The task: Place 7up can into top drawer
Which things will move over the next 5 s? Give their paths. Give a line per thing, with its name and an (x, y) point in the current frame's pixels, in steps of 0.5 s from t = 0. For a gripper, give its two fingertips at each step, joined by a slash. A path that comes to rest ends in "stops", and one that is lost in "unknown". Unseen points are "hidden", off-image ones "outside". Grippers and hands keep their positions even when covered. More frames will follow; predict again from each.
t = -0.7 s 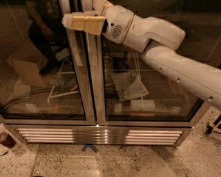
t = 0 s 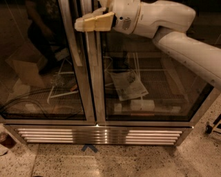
robot gripper with yellow fingers and white tips: (76, 26)/(77, 23) (80, 27)/(81, 23) (85, 28)/(85, 24) (88, 28)/(89, 24) (90, 27)/(91, 22) (90, 20)/(90, 16) (83, 4)/(84, 1) outside outside outside outside

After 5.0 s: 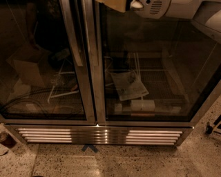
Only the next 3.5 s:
robot gripper with yellow fingers and white tips: outside (83, 9)/(84, 5) (87, 18)/(88, 13) (91, 26)/(91, 21) (92, 26)/(92, 21) (97, 25)/(98, 20) (110, 22)/(109, 17) (118, 20)/(117, 15)

